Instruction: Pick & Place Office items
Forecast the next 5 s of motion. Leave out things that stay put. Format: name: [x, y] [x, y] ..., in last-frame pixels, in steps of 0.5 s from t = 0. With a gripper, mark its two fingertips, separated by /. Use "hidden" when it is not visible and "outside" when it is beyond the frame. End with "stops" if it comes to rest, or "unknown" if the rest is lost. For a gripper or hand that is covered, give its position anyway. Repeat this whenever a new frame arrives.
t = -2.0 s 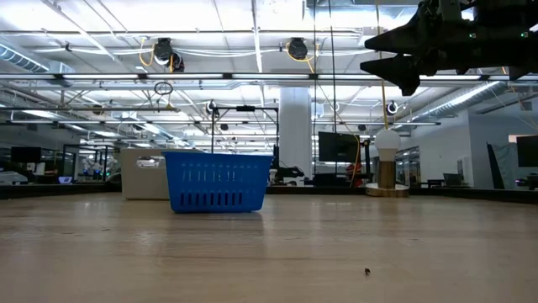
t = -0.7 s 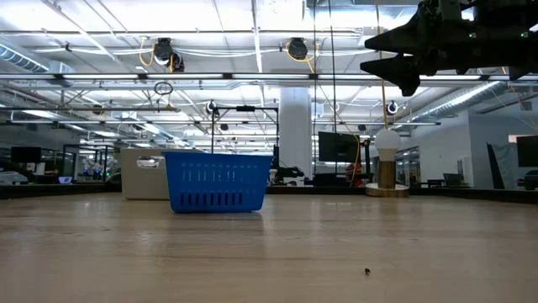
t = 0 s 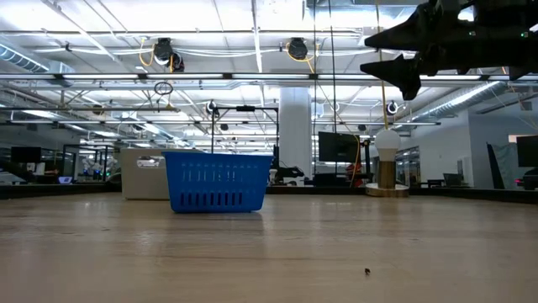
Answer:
blue rectangular eraser: hidden [17, 70] [177, 45] [262, 40] [272, 34] [277, 18] [276, 16] [284, 20] [292, 19] [306, 20] [314, 25]
robot's left gripper: outside [24, 104]/[19, 63] [171, 77]/[200, 34] [258, 58]/[276, 23] [270, 51]/[281, 20] [275, 34]/[283, 4] [277, 31]/[283, 1] [280, 40]/[285, 12] [296, 36]/[298, 9] [303, 37]/[304, 10] [318, 32]/[318, 5]
robot's right gripper: [362, 39]/[358, 63] [360, 37]/[358, 62] [360, 32]/[360, 54] [358, 38]/[360, 57] [335, 45]/[339, 63] [300, 22]/[302, 44] [302, 6]/[302, 31] [300, 6]/[299, 35] [300, 4]/[299, 38] [299, 7]/[298, 40] [282, 15]/[284, 48]

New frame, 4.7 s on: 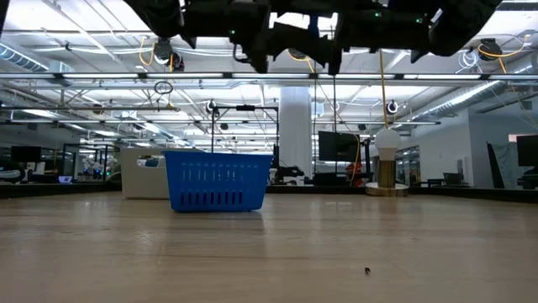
blue rectangular eraser: [314, 22] [314, 27] [315, 28] [316, 28] [317, 22] [321, 7] hidden hidden hidden [276, 57] [259, 86]
robot's left gripper: [316, 34]/[315, 8] [317, 37]/[319, 10] [315, 43]/[317, 15] [314, 44]/[316, 16] [315, 39]/[315, 1] [312, 28]/outside outside outside outside [164, 1]/outside [163, 0]/outside
robot's right gripper: [288, 8]/[289, 41] [283, 14]/[285, 46] [287, 18]/[287, 40] [288, 20]/[288, 32] [289, 17]/[289, 30] outside/[297, 0] outside outside outside/[262, 5] [253, 39]/[250, 53] [234, 96]/[233, 107]

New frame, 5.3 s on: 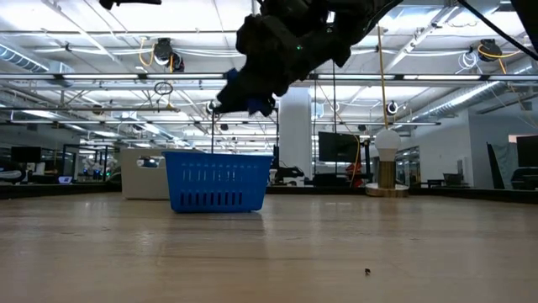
blue rectangular eraser: [246, 92] [230, 120] [226, 114] [218, 122] [210, 154] hidden hidden hidden hidden hidden hidden
robot's left gripper: [162, 0]/outside [162, 1]/outside [162, 1]/outside [161, 2]/outside [161, 2]/outside [161, 2]/outside outside outside outside outside [120, 13]/outside
robot's right gripper: [220, 94]/[220, 104] [205, 119]/[207, 129] [199, 110]/[201, 120] [192, 133]/[195, 141] [185, 129]/[187, 138] [185, 121]/[188, 133] [208, 52]/[210, 76] outside/[247, 7] outside outside outside/[369, 8]

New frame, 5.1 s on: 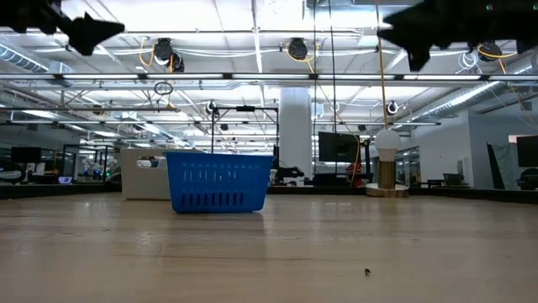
robot's left gripper: [124, 24]/outside [128, 45]/[95, 15] [131, 48]/[98, 19] [140, 74]/[110, 48] [141, 84]/[116, 52] stops
robot's right gripper: [378, 12]/[374, 24] [396, 56]/[392, 64] [411, 68]/[408, 75] [411, 85]/[407, 92] [410, 97]/[406, 105] stops

